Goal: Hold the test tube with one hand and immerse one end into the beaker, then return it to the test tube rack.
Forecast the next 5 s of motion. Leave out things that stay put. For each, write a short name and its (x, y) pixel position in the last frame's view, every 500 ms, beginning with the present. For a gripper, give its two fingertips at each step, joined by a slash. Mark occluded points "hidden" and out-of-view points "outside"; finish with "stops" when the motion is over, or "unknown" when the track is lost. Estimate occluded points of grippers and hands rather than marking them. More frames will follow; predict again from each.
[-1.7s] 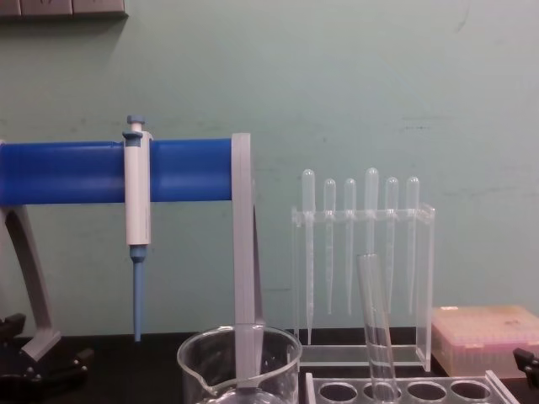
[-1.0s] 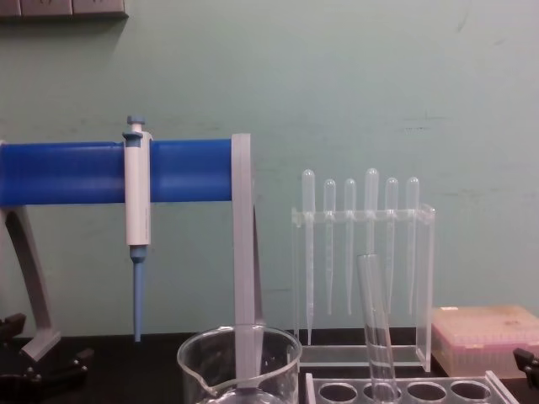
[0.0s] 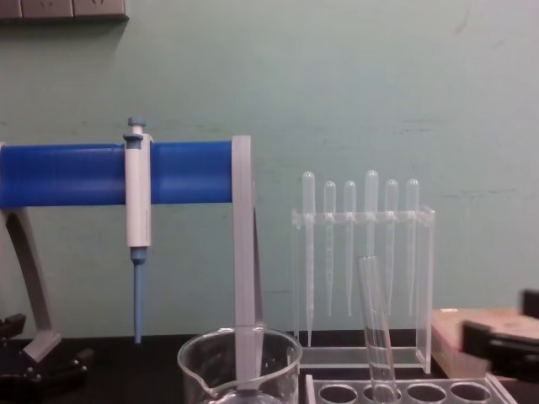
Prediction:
glass test tube: (382, 367) (382, 367) (382, 367) (381, 366) (387, 324) (393, 263) (394, 250) stops
robot's right gripper: (466, 341)/(524, 304) (363, 326)/(417, 301) (335, 325)/(376, 311) (346, 324)/(365, 316) (358, 277)/(370, 271) (365, 200)/(378, 194) stops

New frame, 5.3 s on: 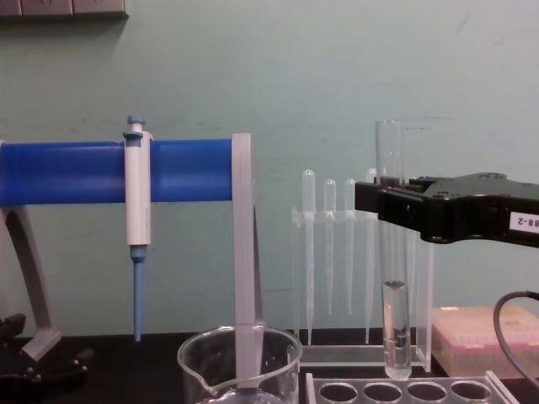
glass test tube: (393, 250) (393, 250) (393, 250) (393, 250) (393, 250) (354, 211) (252, 213) (232, 295) (234, 316) (236, 337) (237, 341)
robot's right gripper: (364, 199)/(378, 193) (365, 199)/(378, 193) (365, 199)/(378, 193) (365, 199)/(378, 193) (365, 199)/(378, 193) (323, 157)/(337, 152) (224, 164)/(239, 159) (206, 247)/(221, 240) (208, 296)/(223, 288) stops

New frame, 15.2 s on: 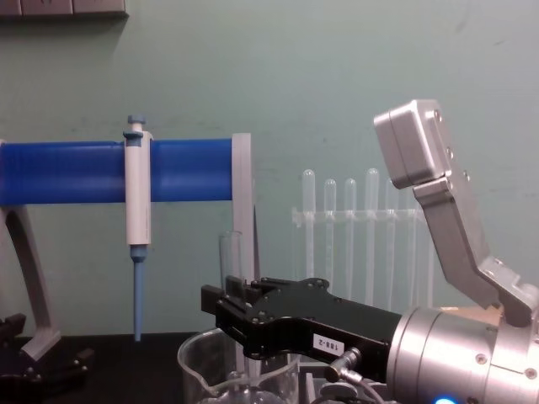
glass test tube: (237, 340) (237, 340) (237, 340) (237, 340) (240, 316) (248, 255) (257, 194) (347, 206) (387, 273) (394, 299) (394, 326)
robot's right gripper: (210, 298)/(225, 290) (210, 298)/(225, 290) (210, 298)/(225, 290) (210, 298)/(225, 290) (210, 298)/(225, 290) (210, 235)/(226, 228) (232, 140)/(248, 137) (322, 155)/(337, 150) (360, 220)/(375, 213) (369, 249)/(384, 241) (367, 277)/(382, 270)

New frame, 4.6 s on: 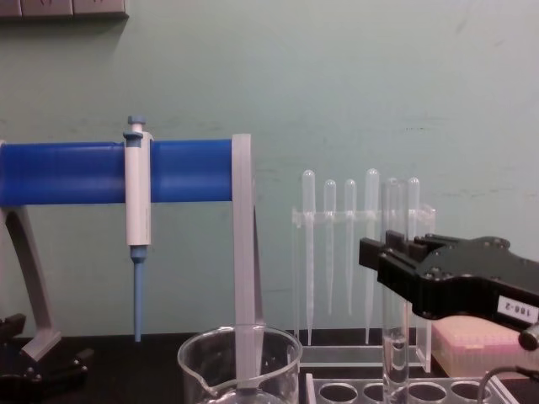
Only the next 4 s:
glass test tube: (395, 304) (393, 332) (392, 348) (387, 365) (378, 367) stops
robot's right gripper: (368, 253)/(384, 246) (368, 280)/(383, 273) (367, 300)/(382, 293) (361, 322)/(376, 314) (350, 332)/(384, 313) (396, 359)/(463, 321) outside (532, 371)/outside (522, 370)/outside

